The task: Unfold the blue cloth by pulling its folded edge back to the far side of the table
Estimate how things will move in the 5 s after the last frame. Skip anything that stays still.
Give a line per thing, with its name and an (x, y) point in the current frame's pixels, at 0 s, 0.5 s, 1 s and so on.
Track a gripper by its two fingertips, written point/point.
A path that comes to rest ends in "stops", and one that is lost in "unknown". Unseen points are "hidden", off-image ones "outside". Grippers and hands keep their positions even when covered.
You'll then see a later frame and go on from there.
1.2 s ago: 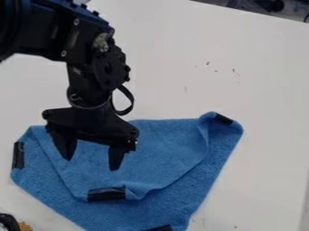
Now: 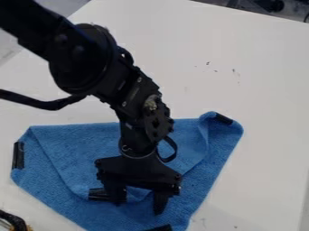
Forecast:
blue cloth: (127, 169) (128, 169) (130, 168) (132, 164) (133, 158) (133, 153) (134, 147) (133, 145) (131, 146) stops
black robot gripper: (117, 205)/(157, 215) (122, 204)/(142, 210) (132, 181)/(140, 183) (130, 116)/(137, 118) (128, 93)/(135, 95) (128, 82)/(135, 84) (129, 71)/(135, 73) (123, 61)/(135, 66) (114, 53)/(135, 64) (106, 46)/(135, 62) (106, 46)/(135, 62)

